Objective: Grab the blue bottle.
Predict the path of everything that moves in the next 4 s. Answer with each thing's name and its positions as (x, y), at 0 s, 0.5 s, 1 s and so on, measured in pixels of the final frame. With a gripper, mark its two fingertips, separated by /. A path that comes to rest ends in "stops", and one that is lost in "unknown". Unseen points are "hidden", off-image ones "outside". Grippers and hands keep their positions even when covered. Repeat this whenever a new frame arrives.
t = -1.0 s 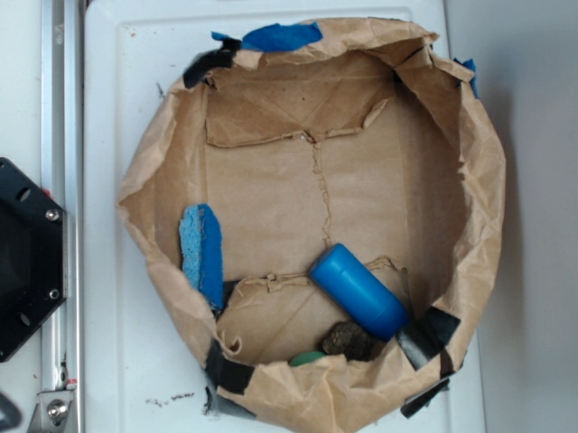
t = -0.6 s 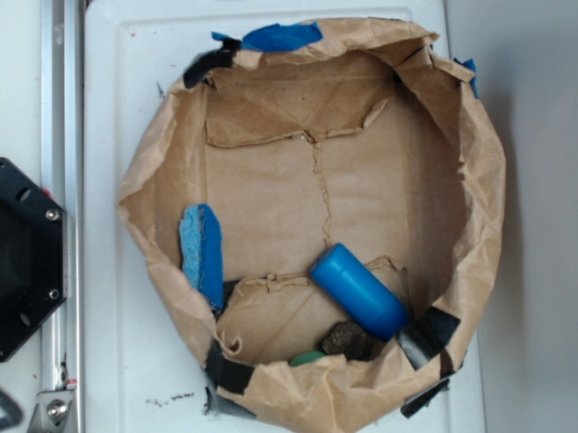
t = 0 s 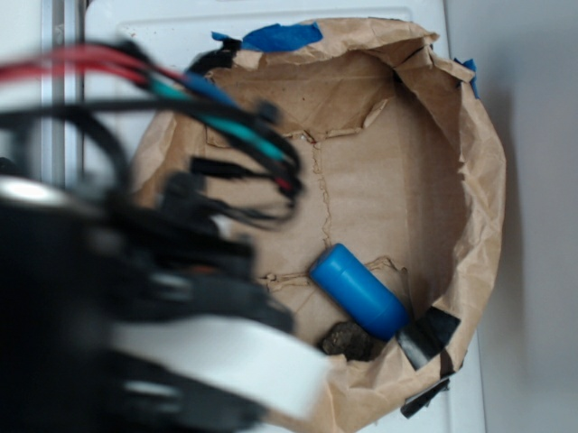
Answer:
blue bottle: (363, 294) (363, 294) hidden (363, 294) (363, 294) (364, 295) (364, 296) (376, 269) (375, 242)
black robot gripper: (172, 370)/(199, 293) (220, 370)/(248, 293) (312, 329)/(352, 266) (334, 294)/(384, 244) (347, 288)/(394, 244) (345, 296)/(385, 258) (343, 305)/(376, 272) (351, 281)/(385, 242) (347, 257)/(379, 209)

